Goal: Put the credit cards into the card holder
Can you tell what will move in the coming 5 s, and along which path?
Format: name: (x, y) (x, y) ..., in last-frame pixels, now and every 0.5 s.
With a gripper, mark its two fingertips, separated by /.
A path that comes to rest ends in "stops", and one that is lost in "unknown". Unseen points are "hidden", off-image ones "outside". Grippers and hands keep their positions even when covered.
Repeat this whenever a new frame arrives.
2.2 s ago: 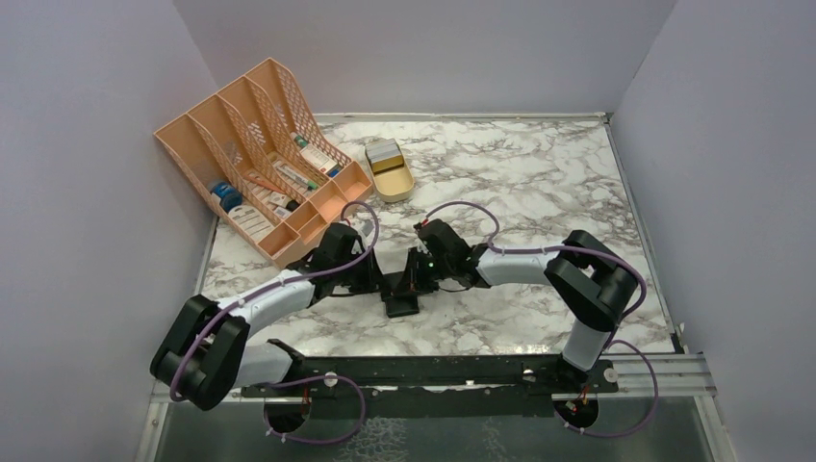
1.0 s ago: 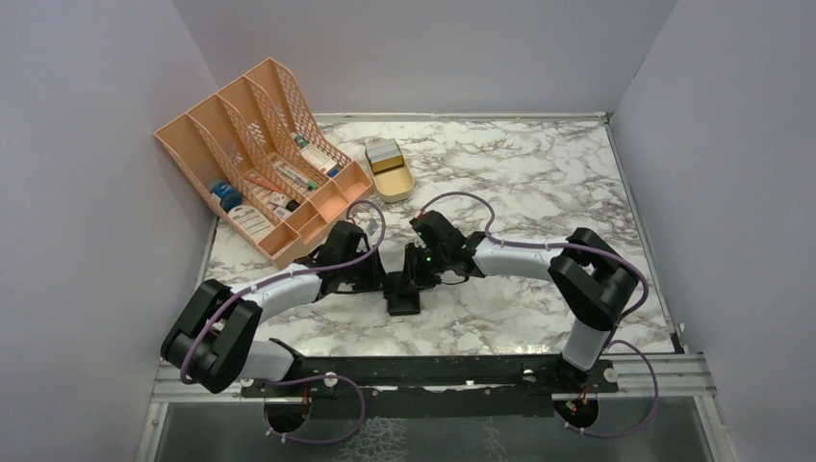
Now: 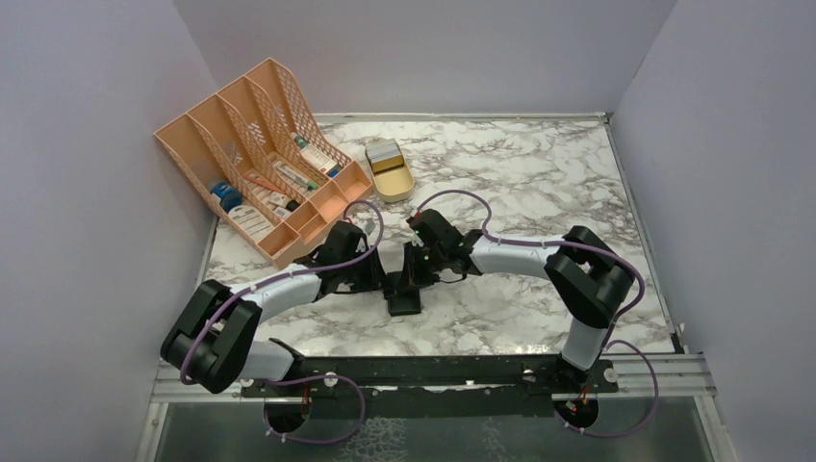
robot's left gripper: (388, 285)/(391, 285) (386, 283)/(390, 282) (386, 283)/(390, 283) (386, 283)/(390, 283) (386, 283)/(389, 282) (391, 279)/(391, 279) (398, 284)/(398, 284) (397, 290)/(397, 290) (398, 290)/(398, 290) (384, 246)/(396, 246) (350, 224)/(383, 231)
robot's right gripper: (399, 289)/(401, 289) (400, 289)/(401, 289) (401, 289)/(402, 289) (402, 289)/(404, 289) (402, 289)/(404, 289) (402, 290)/(404, 290) (402, 290)/(403, 290) (401, 290)/(403, 290) (401, 289)/(403, 289) (398, 270)/(415, 269) (430, 237)/(462, 234)

